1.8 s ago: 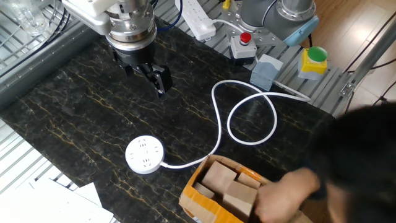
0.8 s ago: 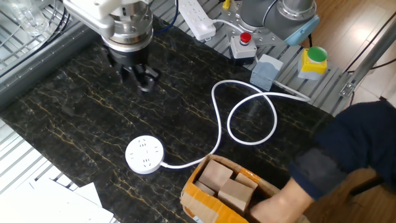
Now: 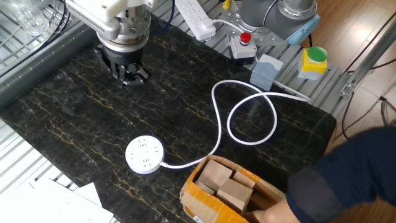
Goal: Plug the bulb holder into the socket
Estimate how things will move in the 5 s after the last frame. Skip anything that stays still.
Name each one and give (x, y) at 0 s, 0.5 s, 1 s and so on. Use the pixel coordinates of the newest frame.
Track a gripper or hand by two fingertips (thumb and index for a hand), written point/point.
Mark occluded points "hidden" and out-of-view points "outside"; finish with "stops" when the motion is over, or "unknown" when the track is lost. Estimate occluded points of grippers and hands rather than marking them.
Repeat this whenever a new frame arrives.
cardboard box with orange tape: (231, 198) (231, 198) (231, 198) (231, 198) (231, 198) (230, 198) (230, 198) (231, 198) (228, 198) (205, 200) (169, 204)
large wooden block: (234, 196) (234, 196) (235, 196) (235, 195) (240, 191) (247, 186) (248, 187) (254, 196) (259, 204) (233, 197) (198, 199)
black two-finger gripper: (132, 85)/(116, 70) (132, 85)/(116, 70) (132, 85)/(116, 70) (132, 85)/(116, 70) (138, 91)/(123, 75) (146, 98)/(131, 81) (148, 101)/(133, 84) (144, 99)/(129, 82) (138, 95)/(123, 79) (135, 90)/(119, 74) (134, 89)/(118, 74)
human hand: (251, 222)/(244, 216) (251, 222)/(244, 216) (252, 222)/(246, 216) (253, 222)/(247, 215) (260, 222)/(251, 215) (269, 221)/(256, 216) (289, 188)/(273, 171) (292, 185)/(279, 164) (278, 199)/(272, 182) (251, 184)/(245, 172) (218, 186)/(211, 177)

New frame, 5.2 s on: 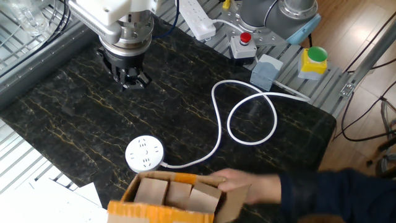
cardboard box with orange tape: (174, 207) (142, 192) (3, 170) (1, 182) stops
large wooden block: (203, 200) (176, 186) hidden hidden hidden hidden hidden hidden hidden hidden hidden
small wooden cube: hidden hidden hidden hidden hidden hidden hidden (165, 112) (162, 115) (161, 107) (161, 105)
black two-finger gripper: (134, 89)/(118, 74) (134, 89)/(118, 74) (134, 89)/(118, 74) (134, 89)/(118, 74) (134, 89)/(118, 74) (134, 89)/(118, 74) (146, 93)/(129, 76) (154, 101)/(138, 84) (153, 102)/(137, 85) (152, 100)/(136, 83) (154, 94)/(136, 77)
human hand: (218, 186)/(210, 177) (199, 188)/(190, 172) (24, 189)/(17, 160) (1, 166)/(0, 151) (123, 208)/(106, 205) (113, 221)/(105, 209) (187, 222)/(179, 220) (175, 139)/(169, 131) (168, 117)/(164, 99) (167, 110)/(163, 95) (211, 222)/(199, 222)

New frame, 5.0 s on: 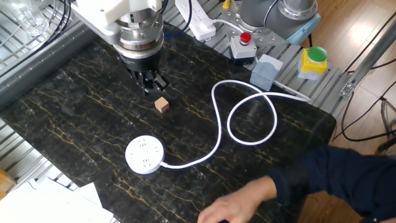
black two-finger gripper: (154, 94)/(136, 77) (155, 94)/(135, 77) (156, 94)/(135, 76) (156, 94)/(134, 76) (155, 93)/(134, 76) (149, 95)/(132, 78) (141, 91)/(125, 75) (142, 88)/(125, 72) (141, 87)/(124, 71) (137, 90)/(121, 72) (133, 94)/(117, 76)
human hand: (211, 222)/(199, 222) (193, 180)/(186, 174) (171, 126)/(168, 115) (173, 124)/(173, 109) (229, 203)/(222, 201) (240, 219)/(234, 218) stops

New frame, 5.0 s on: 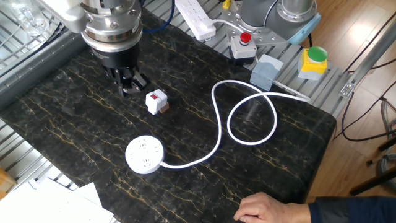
black two-finger gripper: (133, 94)/(117, 76) (131, 98)/(115, 79) (133, 102)/(117, 84) (137, 100)/(121, 83) (144, 91)/(127, 75) (148, 94)/(129, 77) (157, 89)/(131, 72) (153, 97)/(131, 79) (148, 97)/(130, 80) (147, 99)/(127, 83) (149, 107)/(123, 86)

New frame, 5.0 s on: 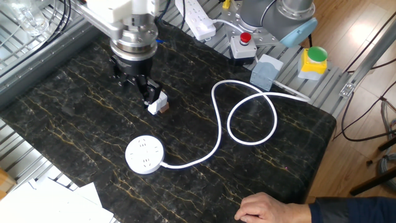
black two-finger gripper: (149, 107)/(123, 86) (153, 107)/(129, 87) (157, 105)/(134, 87) (158, 107)/(137, 90) (158, 109)/(140, 93) (159, 111)/(141, 95) (160, 110)/(142, 93) (161, 109)/(144, 90) (162, 108)/(147, 91) (162, 108)/(151, 95) (160, 106)/(149, 94)
human hand: (240, 219)/(235, 218) (222, 222)/(214, 216) (112, 219)/(108, 198) (103, 222)/(100, 204) (98, 222)/(96, 211) (96, 222)/(95, 214) (93, 219)/(93, 209) (85, 219)/(90, 209) (84, 218)/(92, 208) (76, 221)/(82, 212) (77, 222)/(79, 216)

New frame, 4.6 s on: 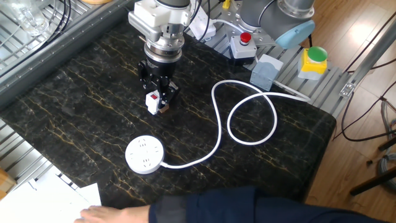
white bulb holder with red switch: (157, 102) (154, 100) (151, 98) (146, 99) (139, 102) (141, 108) (148, 117) (153, 123) (150, 127) (146, 131) (145, 133)
round white power socket: (145, 154) (145, 154) (145, 154) (145, 154) (145, 154) (145, 154) (145, 154) (145, 154) (142, 149) (156, 159) (134, 168)
white paper sheet: (73, 205) (73, 205) (73, 205) (74, 206) (76, 207) (131, 210) (222, 216) (231, 220) (235, 218) (239, 216) (241, 216)
black two-finger gripper: (162, 108)/(152, 95) (160, 106)/(149, 94) (157, 104)/(146, 92) (153, 105)/(141, 93) (148, 108)/(135, 95) (150, 113)/(136, 102) (158, 121)/(144, 111) (162, 126)/(147, 117) (160, 131)/(145, 121) (155, 135)/(141, 125) (154, 138)/(140, 126)
human hand: (75, 222)/(80, 213) (77, 222)/(78, 217) (80, 222)/(77, 220) (85, 222)/(84, 217) (92, 221)/(97, 210) outside outside (214, 154)/(210, 144) (199, 136)/(196, 125) (199, 171)/(195, 163) (184, 159)/(178, 151)

